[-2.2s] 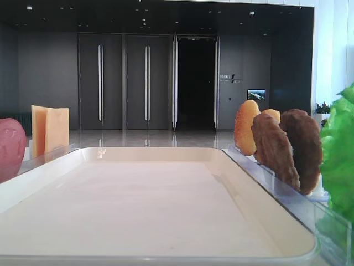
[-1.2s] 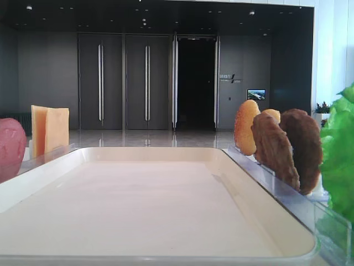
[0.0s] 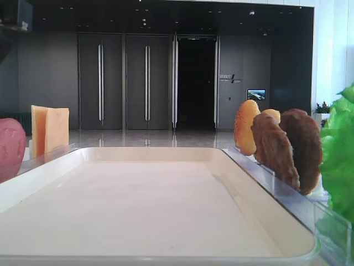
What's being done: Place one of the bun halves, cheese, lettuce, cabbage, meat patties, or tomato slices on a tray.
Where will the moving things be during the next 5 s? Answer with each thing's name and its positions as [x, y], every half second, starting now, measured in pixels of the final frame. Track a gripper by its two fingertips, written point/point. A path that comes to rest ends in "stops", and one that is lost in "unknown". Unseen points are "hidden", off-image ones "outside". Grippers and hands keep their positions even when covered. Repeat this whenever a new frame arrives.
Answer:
toasted bottom bun half: hidden hidden hidden hidden hidden hidden [54, 126] [66, 119] [93, 128] [113, 166] [121, 174]
robot's left gripper: outside outside outside outside outside outside [5, 110]/[21, 105] [59, 88]/[70, 79] [71, 107]/[80, 97] [91, 149]/[99, 139] [95, 168]/[103, 158]

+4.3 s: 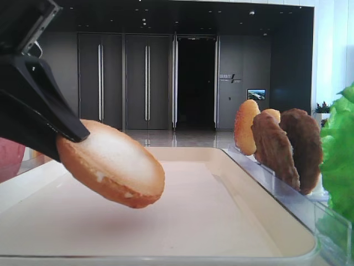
toasted bottom bun half: [111, 163] [118, 172] [124, 172] [127, 166] [130, 176] [130, 184] [126, 191] [125, 197] [124, 202] [124, 207] [123, 211]
robot's left gripper: [84, 152]/[93, 142] [92, 166]/[100, 156] [102, 159]/[109, 149] [103, 157]/[110, 147] [106, 175]/[115, 166] [99, 183]/[118, 163] [89, 195]/[128, 153] [79, 205]/[121, 160] [58, 191]/[105, 150] [97, 114]/[132, 82] [58, 88]/[99, 70]

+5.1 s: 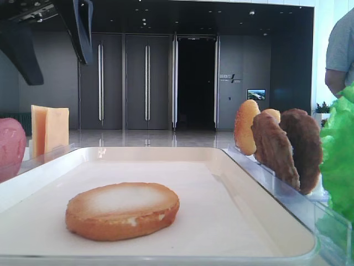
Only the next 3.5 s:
robot's left gripper: [43, 86]/[89, 70] outside/[35, 43] outside outside outside stops

